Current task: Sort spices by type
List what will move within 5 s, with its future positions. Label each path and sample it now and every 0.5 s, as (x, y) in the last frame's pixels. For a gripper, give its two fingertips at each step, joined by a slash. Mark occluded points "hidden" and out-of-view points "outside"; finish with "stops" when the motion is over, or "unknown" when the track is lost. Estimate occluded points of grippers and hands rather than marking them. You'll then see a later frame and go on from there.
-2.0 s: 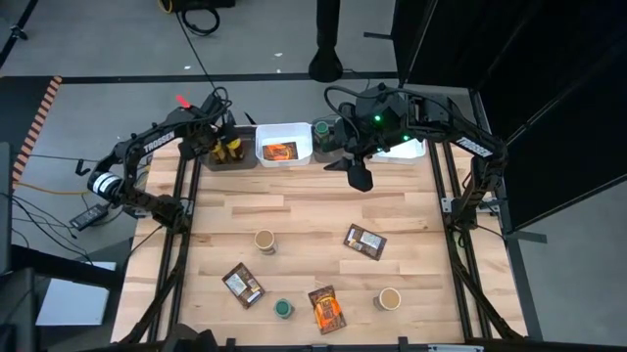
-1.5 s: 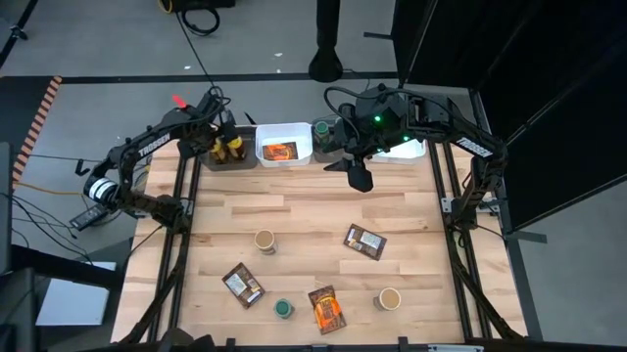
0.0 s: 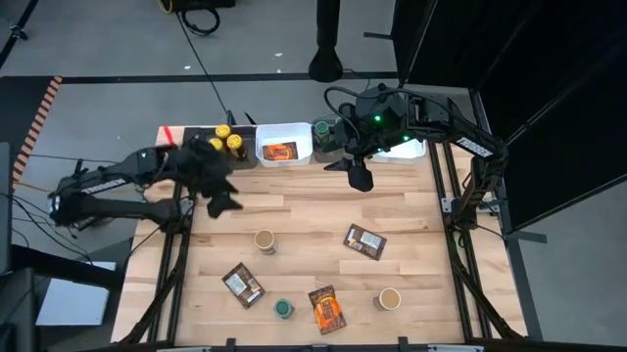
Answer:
brown spice packet with white label: (243, 286) (243, 286) (243, 286) (244, 286) (249, 290) (251, 294) hidden hidden hidden hidden (280, 143)
robot's left gripper: (239, 193)/(243, 208) (234, 249)/(232, 269) (231, 277)/(227, 300) (239, 279)/(234, 302) (247, 281)/(244, 298) (248, 292)/(248, 293) (250, 270)/(250, 270) (263, 166)/(264, 166) (277, 114)/(277, 114) (279, 134)/(279, 134) (276, 138)/(279, 143)
robot's right gripper: (325, 169)/(323, 152) (325, 169)/(324, 152) (325, 169)/(324, 152) (325, 172)/(323, 155) (325, 172)/(324, 155) (326, 175)/(324, 158) (336, 167)/(334, 150) (345, 166)/(342, 149) (344, 165)/(342, 148) stops

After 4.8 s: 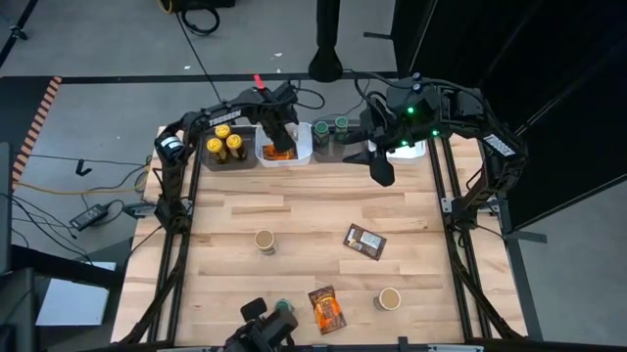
robot's left gripper: (279, 134)/(280, 137) (282, 148)/(283, 154) (274, 205)/(273, 215) (263, 227)/(261, 243) (266, 224)/(264, 241) (268, 228)/(265, 246) (269, 231)/(266, 248) stops
robot's right gripper: (343, 161)/(343, 144) (346, 162)/(345, 145) (352, 169)/(351, 152) stops

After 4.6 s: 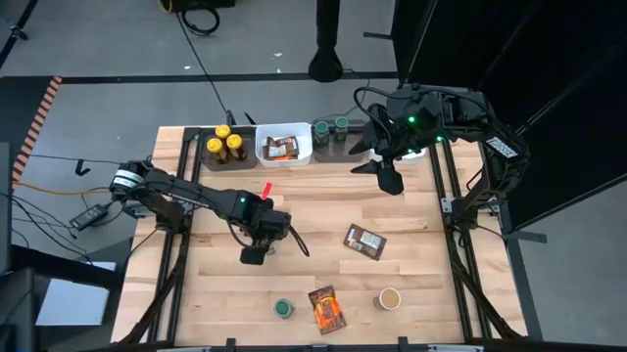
spice jar with tan lid: (265, 242) (265, 242) (267, 242) (268, 242) (268, 242) (267, 242) hidden (334, 155) (351, 143) (361, 133) (346, 131)
robot's left gripper: (268, 227)/(263, 250) (266, 232)/(263, 252) (270, 233)/(268, 252) (275, 230)/(272, 253) (277, 231)/(274, 252) (276, 231)/(273, 248) (290, 188)/(291, 205) (332, 143)/(336, 160) (359, 134)/(364, 150) (364, 122)/(371, 137) (343, 120)/(348, 135)
robot's right gripper: (351, 172)/(349, 155) (351, 172)/(349, 155) (351, 172)/(349, 155) (351, 172)/(349, 155) (351, 172)/(349, 155) (351, 172)/(350, 155) (368, 164)/(367, 148) (386, 148)/(387, 131) (390, 152)/(391, 136) (398, 148)/(401, 133) (407, 136)/(413, 119)

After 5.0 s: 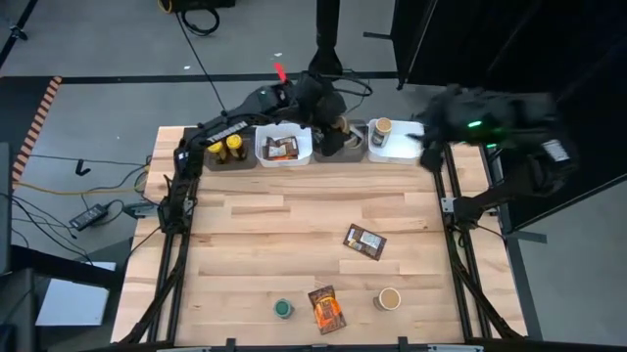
spice jar with tan lid: (346, 131) (332, 143) (318, 140) (315, 136) (314, 131) (314, 131) (314, 129) (332, 99) (381, 93) (401, 110) (411, 131)
robot's left gripper: (343, 120)/(348, 135) (331, 131)/(334, 147) (320, 128)/(321, 145) (318, 126)/(320, 143) (317, 121)/(319, 139) (318, 120)/(320, 137) (316, 114)/(320, 137) (279, 75)/(289, 100) (264, 73)/(275, 98) stops
robot's right gripper: (407, 136)/(413, 119) (354, 149)/(362, 121) (321, 156)/(325, 129) (314, 149)/(319, 122) (312, 144)/(318, 118) (311, 142)/(316, 121) (312, 139)/(317, 118) (322, 115)/(332, 96) (380, 91)/(396, 79) (393, 110)/(412, 109) (402, 131)/(420, 132)

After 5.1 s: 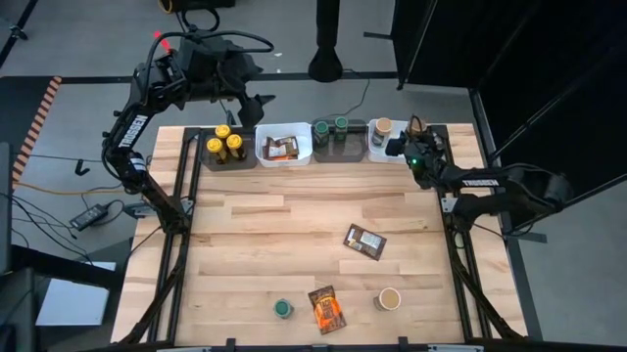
spice jar with tan lid: (413, 135) (412, 137) (410, 139) (408, 140) (404, 142) (403, 143) hidden hidden hidden (400, 138) hidden
robot's right gripper: (403, 132)/(420, 134) (399, 133)/(416, 135) (396, 135)/(416, 136) (401, 121)/(420, 122) (399, 141)/(399, 141) (405, 140)/(405, 140) (399, 128)/(399, 128) (381, 148)/(381, 148) (379, 142)/(379, 142) (385, 132)/(385, 132) (374, 148)/(374, 148)

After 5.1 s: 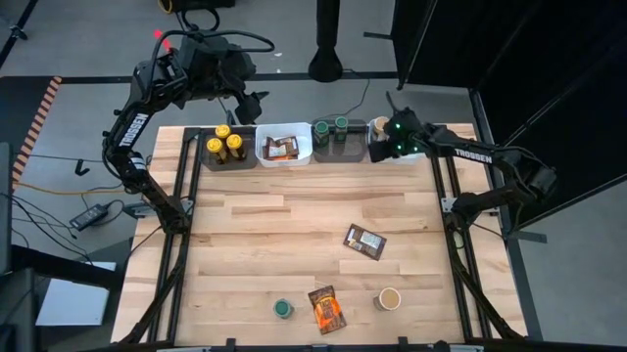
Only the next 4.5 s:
spice jar with tan lid: (387, 299) (387, 299) (387, 299) (387, 299) hidden hidden hidden (373, 281) stops
robot's right gripper: (375, 151)/(375, 151) (396, 145)/(396, 145) (406, 137)/(406, 137) (383, 145)/(384, 145) (386, 232)/(387, 231) (373, 310)/(381, 298) (366, 309)/(378, 294) (378, 300)/(384, 287) (381, 282)/(387, 270) (381, 275)/(386, 263)

